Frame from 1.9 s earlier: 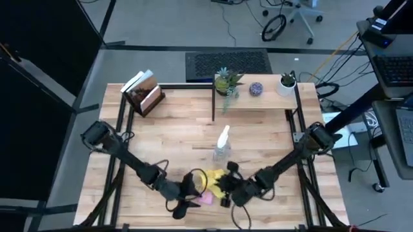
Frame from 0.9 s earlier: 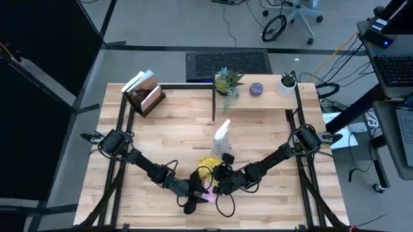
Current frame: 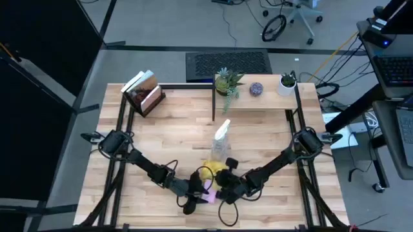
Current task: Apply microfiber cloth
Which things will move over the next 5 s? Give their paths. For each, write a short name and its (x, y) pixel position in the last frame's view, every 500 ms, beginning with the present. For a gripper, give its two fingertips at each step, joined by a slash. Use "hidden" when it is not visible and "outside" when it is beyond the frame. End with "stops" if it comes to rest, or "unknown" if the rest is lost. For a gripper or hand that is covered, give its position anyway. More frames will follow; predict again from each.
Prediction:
yellow microfiber cloth: (214, 174) (214, 182) (218, 183) (235, 180) (257, 186) (265, 188) stops
left gripper: (209, 202)/(209, 193) (209, 202)/(209, 193) (209, 202)/(209, 193) (208, 200)/(209, 192) (206, 197)/(206, 188) (205, 195)/(205, 186) (206, 189)/(205, 184) (206, 186)/(205, 183) (209, 189)/(207, 186) (212, 193)/(210, 190) (208, 190)/(208, 187)
right gripper: (214, 179)/(216, 175) (215, 185)/(216, 182) (219, 187)/(220, 183) (234, 183)/(235, 180) (252, 187)/(254, 180) (259, 194)/(263, 182) (231, 197)/(235, 183) (218, 193)/(222, 180) (215, 191)/(219, 178) (213, 192)/(217, 179) (216, 192)/(220, 179)

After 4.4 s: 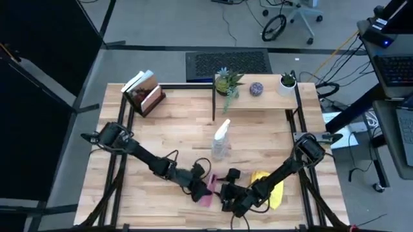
smartphone with pink back: (207, 190) (206, 190) (201, 189) (198, 180) (198, 181) (198, 180) (198, 180) (197, 179) (197, 177) (197, 178) (198, 182)
left gripper: (212, 193)/(210, 191) (210, 190)/(208, 188) (202, 188)/(204, 184) (198, 187)/(199, 177) (197, 187)/(198, 177) (197, 188)/(198, 174) (194, 187)/(195, 174) (194, 190)/(197, 174) (195, 196)/(201, 179) (191, 191)/(193, 178) (193, 192)/(194, 180)
right gripper: (214, 192)/(217, 179) (213, 192)/(217, 180) (230, 190)/(234, 177) (234, 193)/(238, 180) (236, 195)/(239, 182) (236, 195)/(239, 182) (221, 197)/(225, 185) (211, 184)/(217, 173) (210, 179)/(217, 168) stops

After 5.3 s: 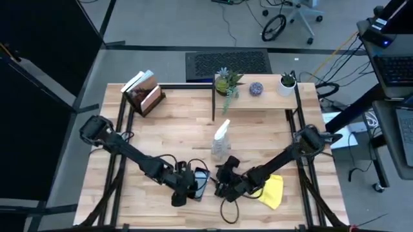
yellow microfiber cloth: (267, 188) (267, 188) (267, 188) (266, 188) (256, 188) (225, 192) (208, 193) stops
right gripper: (210, 177)/(216, 166) (211, 184)/(216, 172) (214, 183)/(219, 171) (238, 191)/(241, 179) (249, 193)/(252, 184) (224, 195)/(226, 190) (209, 195)/(211, 192) (208, 193)/(209, 189) (205, 190)/(206, 187) stops

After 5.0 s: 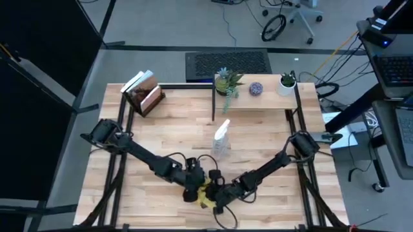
smartphone with pink back: (204, 188) (212, 197) (212, 197) (212, 197) (212, 196) (214, 194) (216, 192) stops
yellow microfiber cloth: (206, 193) (216, 193) (233, 187) (251, 181) (262, 178) stops
left gripper: (200, 188)/(201, 182) (201, 189)/(203, 183) (199, 193)/(201, 187) (197, 197)/(198, 191) (193, 193)/(194, 188) (185, 179)/(186, 175) (177, 165)/(178, 162) (173, 157)/(174, 155) (176, 160)/(176, 158) (176, 162)/(176, 160) (175, 157)/(175, 155)
right gripper: (201, 190)/(203, 187) (217, 191)/(218, 188) (222, 193)/(224, 188) (227, 195)/(229, 187) (233, 192)/(235, 184) (239, 184)/(240, 178) (245, 175)/(246, 172) (249, 164)/(249, 162) (252, 160)/(252, 158) (253, 152)/(253, 151) (254, 151)/(254, 149)

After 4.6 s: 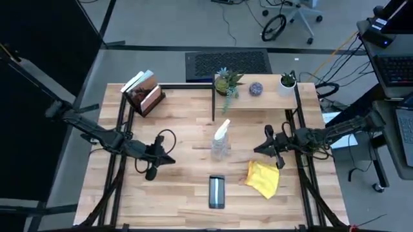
left gripper: (176, 162)/(176, 160) (174, 156)/(174, 154) (168, 152)/(168, 150) (160, 150)/(160, 148) (161, 148)/(161, 146) stops
right gripper: (254, 151)/(254, 149) (254, 151)/(254, 149) (255, 151)/(255, 149) (256, 150)/(256, 148) (257, 146)/(257, 144) (258, 142)/(258, 140) (259, 139)/(259, 137) (259, 139)/(259, 137) (260, 140)/(260, 138) (261, 145)/(261, 143) (261, 146)/(261, 144)

